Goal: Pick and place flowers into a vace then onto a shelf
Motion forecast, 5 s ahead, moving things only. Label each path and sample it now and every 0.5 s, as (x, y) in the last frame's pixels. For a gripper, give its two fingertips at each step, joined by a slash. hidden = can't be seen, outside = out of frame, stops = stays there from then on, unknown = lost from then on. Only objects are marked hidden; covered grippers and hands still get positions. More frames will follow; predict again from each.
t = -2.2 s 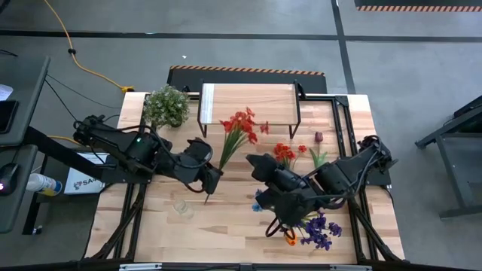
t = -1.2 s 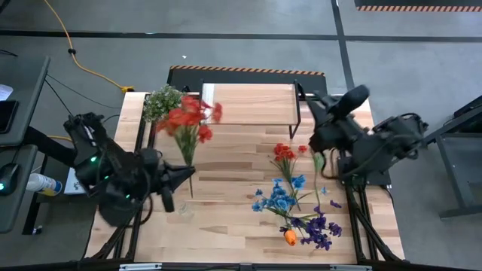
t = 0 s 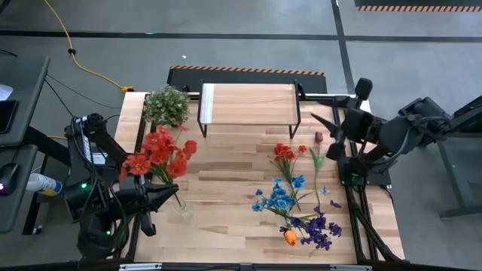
large red flower bunch: (162, 160) (170, 167) (159, 180) (167, 179) (171, 181) (171, 182) (174, 176) (176, 178) (179, 179) stops
robot's left gripper: (178, 186)/(179, 188) (181, 189)/(182, 192) (176, 197)/(176, 200) (179, 197)/(179, 199) (179, 195)/(179, 197) (179, 193)/(179, 195) (181, 192)/(181, 194) (182, 196)/(183, 198) stops
robot's right gripper: (310, 112)/(315, 102) (320, 127)/(321, 117) (319, 131)/(320, 120) (318, 129)/(319, 119) (314, 135)/(314, 124) (309, 140)/(309, 129) stops

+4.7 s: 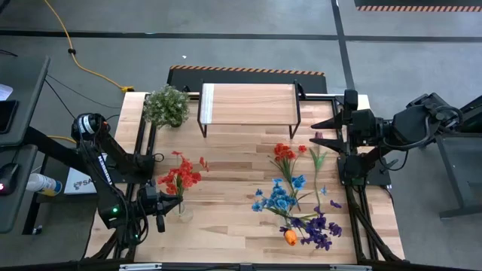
large red flower bunch: (182, 181) (182, 181) (182, 181) (182, 182) (179, 186) (169, 194) (168, 198) (173, 192) (176, 189) stops
robot's left gripper: (182, 198)/(183, 201) (182, 197)/(183, 201) (182, 198)/(182, 201) (181, 198)/(183, 201) (181, 194)/(183, 204) (172, 203)/(173, 215) (169, 206)/(169, 218) (169, 206)/(169, 218) (167, 213)/(167, 224) (163, 222)/(163, 233) (161, 223)/(161, 234)
robot's right gripper: (308, 140)/(309, 129) (308, 140)/(309, 129) (308, 140)/(308, 129) (308, 140)/(308, 129) (306, 142)/(306, 131) (306, 142)/(306, 130) (306, 142)/(306, 131) (306, 142)/(306, 131) (306, 142)/(307, 131) (314, 133)/(315, 122) (317, 132)/(318, 121)

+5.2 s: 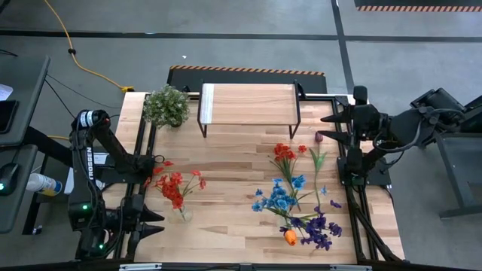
robot's left gripper: (162, 221)/(161, 233) (167, 215)/(167, 226) (170, 211)/(169, 224) (178, 185)/(179, 199) (173, 145)/(175, 158) (162, 126)/(164, 137) (158, 122)/(161, 133) (157, 121)/(159, 132) (154, 120)/(156, 131) stops
robot's right gripper: (317, 132)/(318, 121) (317, 131)/(318, 121) (317, 131)/(318, 120) (317, 130)/(318, 120) (317, 126)/(319, 115) (327, 97)/(333, 87) (337, 86)/(343, 78) (315, 91)/(320, 84) (310, 96)/(315, 90) (308, 125)/(312, 119) (324, 137)/(329, 134)

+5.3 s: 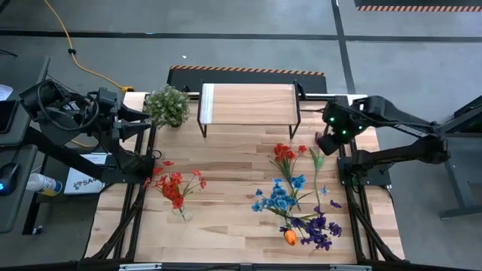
robot's right gripper: (326, 145)/(331, 142) (320, 149)/(325, 147) (317, 153)/(323, 151) (315, 154)/(324, 151) (314, 153)/(322, 150) (314, 151)/(322, 149) (313, 151)/(320, 150) (315, 148)/(321, 147) (313, 148)/(319, 147) (314, 146)/(320, 145) (316, 145)/(322, 145)

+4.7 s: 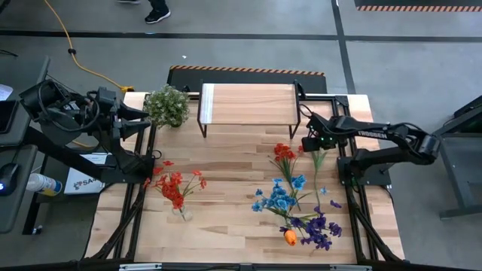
maroon tulip: (318, 162) (318, 162) (318, 162) (318, 162) (322, 161) (327, 139) (333, 117) (333, 95) (322, 76) (309, 62) (289, 64)
robot's right gripper: (314, 146)/(321, 145) (316, 145)/(322, 144) (315, 147)/(321, 147) (316, 146)/(321, 146) (318, 145)/(319, 145) (317, 133)/(317, 133) (330, 104)/(330, 104) (340, 76)/(340, 76) (326, 56)/(326, 56) (311, 43)/(311, 43) (292, 42)/(292, 42)

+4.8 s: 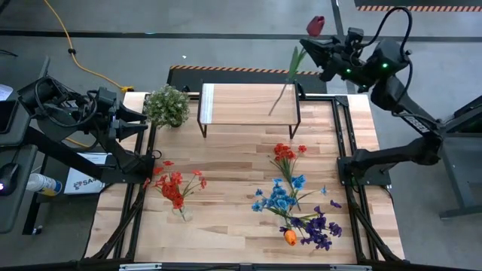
maroon tulip: (297, 59) (276, 71) (262, 87) (253, 117) (244, 148) (231, 164) (217, 180) (206, 193) (203, 189) (201, 184) (201, 183)
robot's left gripper: (149, 119)/(151, 130) (149, 119)/(151, 130) (150, 119)/(151, 130) (150, 119)/(151, 130) (150, 123)/(150, 134) (149, 129)/(148, 140) (149, 128)/(148, 140) (155, 136)/(155, 149) (166, 154)/(165, 168) (172, 170)/(167, 186) (182, 181)/(177, 198)
robot's right gripper: (300, 40)/(300, 40) (277, 52)/(277, 52) (263, 71)/(263, 71) (266, 101)/(266, 101) (240, 145)/(240, 145) (203, 178)/(203, 178) (203, 196)/(203, 196) (198, 189)/(198, 189) (196, 181)/(196, 181) stops

